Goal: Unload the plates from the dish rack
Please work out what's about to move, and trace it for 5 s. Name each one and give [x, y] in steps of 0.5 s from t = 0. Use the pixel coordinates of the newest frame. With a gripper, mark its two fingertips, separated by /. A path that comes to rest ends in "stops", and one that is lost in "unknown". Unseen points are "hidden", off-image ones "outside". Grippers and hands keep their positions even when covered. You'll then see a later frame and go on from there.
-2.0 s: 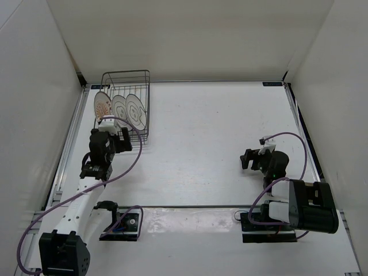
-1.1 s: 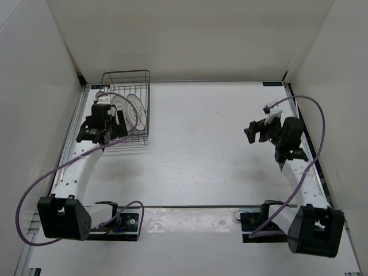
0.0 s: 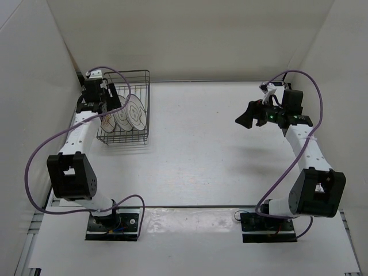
white plate with dark rim: [122, 113] [122, 113] [122, 113] [122, 108] [122, 92] [121, 65] [161, 73] [183, 105] [187, 122] [190, 126] [190, 128]
robot's left gripper: [99, 107]/[116, 102] [106, 106]/[120, 102] [112, 107]/[116, 105] [113, 104]/[114, 104] [115, 88]/[116, 88] [109, 59]/[110, 59] [144, 60]/[144, 60] [170, 101]/[170, 101] [175, 116]/[175, 116] [175, 122]/[179, 121] [170, 125]/[181, 123]
robot's right gripper: [236, 120]/[247, 115] [235, 119]/[246, 115] [236, 119]/[247, 115] [235, 120]/[246, 117] [235, 120]/[246, 117] [234, 120]/[245, 117] [234, 124]/[244, 120] [237, 129]/[248, 122] stops

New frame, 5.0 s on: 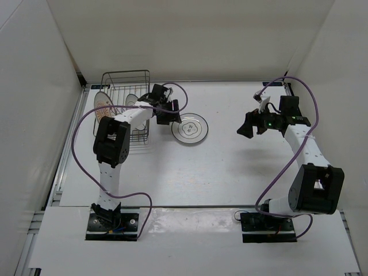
white plate with dark rim: [136, 112] [136, 112] [136, 112] [136, 112] [136, 112] [136, 109] [138, 83] [174, 76] [192, 110] [193, 122] [191, 125]
robot's left gripper: [170, 124]/[181, 122] [155, 89]/[173, 91] [118, 88]/[138, 88] [120, 101]/[133, 100] [126, 106]/[131, 106] [126, 105]/[126, 105] [123, 78]/[123, 78] [158, 71]/[158, 71] [181, 105]/[181, 105] [178, 119]/[178, 119] [172, 122]/[180, 121]
robot's right gripper: [237, 131]/[248, 124] [236, 124]/[246, 118] [235, 125]/[245, 119] [235, 127]/[244, 122] [235, 128]/[244, 123] [234, 129]/[243, 124] [234, 126]/[243, 122] [234, 126]/[242, 122] [234, 127]/[243, 122] [235, 129]/[243, 125] [236, 130]/[244, 125]

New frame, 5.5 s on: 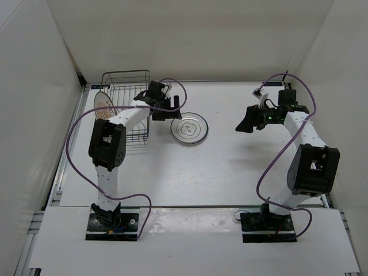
orange sunburst plate: [105, 112] [105, 112] [105, 112] [105, 112] [105, 112] [105, 112] [105, 112] [101, 102] [101, 85] [125, 98] [139, 145]
robot's left gripper: [166, 120]/[181, 118] [162, 100]/[178, 102] [96, 79]/[118, 78] [80, 101]/[99, 98] [92, 111]/[105, 108] [93, 111]/[98, 110] [93, 111]/[94, 111] [89, 103]/[90, 103] [87, 85]/[88, 85] [108, 106]/[109, 106] [122, 151]/[122, 151]

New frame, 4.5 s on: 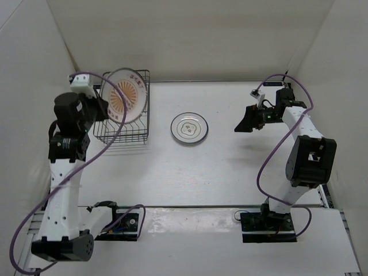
orange sunburst plate: [124, 95] [138, 145] [162, 127] [189, 107] [211, 95] [217, 98] [233, 107] [235, 125] [237, 134] stops
robot's left gripper: [106, 102]/[107, 102] [121, 151]/[122, 150] [143, 133]/[144, 132] [174, 101]/[175, 101] [193, 95]/[194, 95] [187, 101]/[196, 99] [151, 111]/[166, 107] [140, 127]/[155, 123] [134, 133]/[150, 129] [130, 135]/[147, 131] [122, 139]/[140, 135]
robot's right gripper: [235, 130]/[242, 127] [234, 129]/[240, 126] [233, 121]/[239, 120] [231, 92]/[231, 94] [226, 91]/[227, 92] [227, 94]/[227, 94] [244, 104]/[244, 104] [247, 127]/[248, 127] [247, 131]/[248, 131] [249, 133]/[253, 135] [253, 128]/[262, 132]

